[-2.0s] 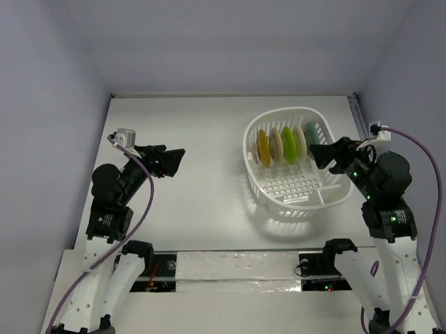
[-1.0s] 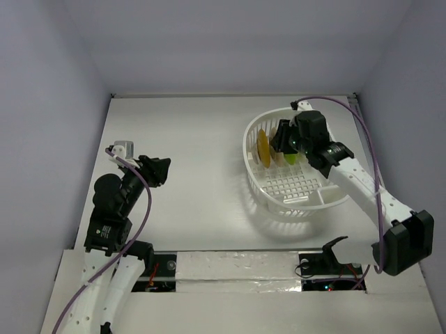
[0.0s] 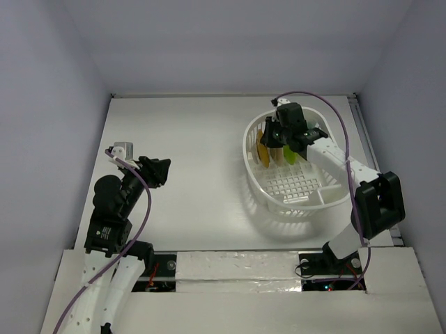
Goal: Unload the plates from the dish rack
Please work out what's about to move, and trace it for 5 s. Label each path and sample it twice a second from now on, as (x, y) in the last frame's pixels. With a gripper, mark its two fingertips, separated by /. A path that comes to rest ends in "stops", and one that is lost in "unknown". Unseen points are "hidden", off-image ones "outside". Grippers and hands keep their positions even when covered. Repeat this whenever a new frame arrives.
yellow patterned plate: (262, 148) (263, 147) (280, 130) (248, 122) (179, 151) (190, 163) (193, 167) stops
left gripper: (158, 159)/(170, 161) (158, 159)/(170, 161) (158, 159)/(170, 161) (154, 159)/(167, 159) (125, 161)/(137, 157) (117, 164)/(134, 156) (116, 164)/(134, 156) (119, 163)/(135, 157) (126, 161)/(135, 158) stops
right gripper: (261, 141)/(264, 145) (261, 140)/(265, 143) (275, 126)/(278, 130) (244, 118)/(247, 122) (165, 143)/(170, 152) (169, 168)/(183, 183) (171, 162)/(186, 182) (268, 122)/(271, 137) (289, 135)/(293, 143) (284, 140)/(289, 146) (279, 138)/(283, 142)

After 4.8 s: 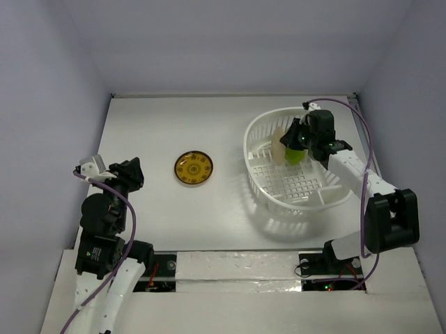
beige plate with small motifs: (278, 145) (277, 142) (291, 124) (227, 137) (194, 156) (193, 165) stops
right gripper: (280, 140)/(284, 144) (278, 135)/(282, 138) (288, 119)/(291, 123) (220, 134)/(225, 138) (181, 156)/(189, 163) (173, 170)/(185, 181) (168, 172)/(186, 189) (230, 155)/(241, 169) (296, 143)/(298, 151) (294, 150)/(298, 157) (293, 151)/(297, 157)

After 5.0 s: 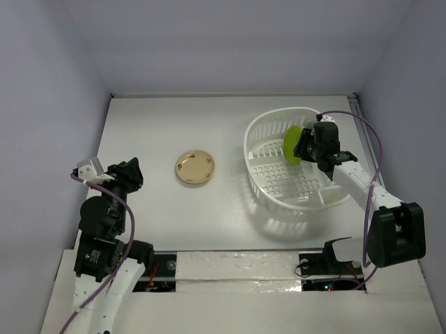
lime green plate: (293, 145) (291, 145) (290, 142) (295, 134) (282, 122) (215, 131) (196, 160) (199, 164) stops
cream plate with dark patch: (300, 144) (300, 144) (302, 144) (305, 146) stops
left gripper: (125, 161)/(137, 158) (125, 161)/(137, 158) (126, 161)/(138, 158) (126, 161)/(138, 158) (126, 161)/(138, 158) (125, 161)/(136, 158) (119, 164)/(126, 160) (117, 165)/(129, 159) (121, 163)/(131, 160) (125, 163)/(134, 160) (125, 163)/(135, 160)
right gripper: (293, 151)/(297, 157) (291, 144)/(295, 151) (289, 139)/(293, 145) (291, 130)/(294, 134) (277, 120)/(281, 124) (210, 132)/(214, 137) (177, 160)/(187, 168) (170, 165)/(191, 182) (262, 153)/(272, 162) (307, 148)/(309, 155) (305, 148)/(307, 154)

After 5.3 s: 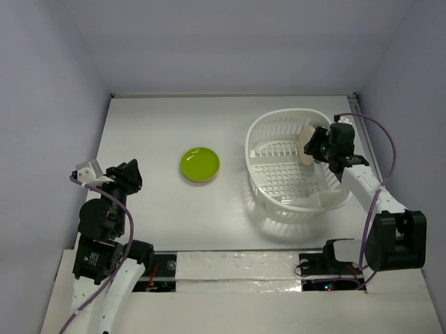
cream plate with dark patch: (307, 145) (303, 145) (302, 148) (302, 143) (302, 131) (265, 121) (213, 139) (199, 158) (200, 163) stops
teal patterned plate: (316, 144) (316, 144) (317, 154) (320, 151) (324, 147) (322, 146) (322, 146) (322, 146) (322, 146) hidden (322, 146)
white plastic dish rack: (298, 163) (298, 163) (288, 166) (291, 164) (296, 159) stops
right gripper: (304, 148)/(307, 154) (302, 144)/(305, 150) (299, 141)/(302, 145) (298, 136)/(302, 141) (295, 126)/(299, 130) (261, 120)/(265, 124) (203, 140)/(210, 146) (179, 158)/(192, 170) (191, 158)/(209, 176) (295, 129)/(295, 143) (321, 144)/(328, 150)

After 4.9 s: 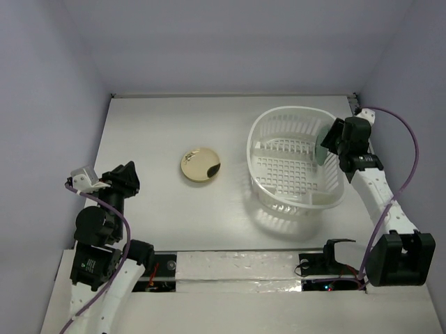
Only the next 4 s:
teal patterned plate: (322, 146) (319, 143) (317, 135) (316, 119) (229, 115) (199, 151) (199, 162) stops
white plastic dish rack: (296, 159) (294, 157) (287, 150) stops
right gripper: (321, 144)/(329, 151) (317, 140)/(320, 144) (314, 130)/(318, 134) (314, 117)/(318, 121) (229, 121)/(233, 125) (187, 157)/(195, 163) (172, 168)/(196, 182) (181, 166)/(203, 183) (258, 145)/(266, 168)

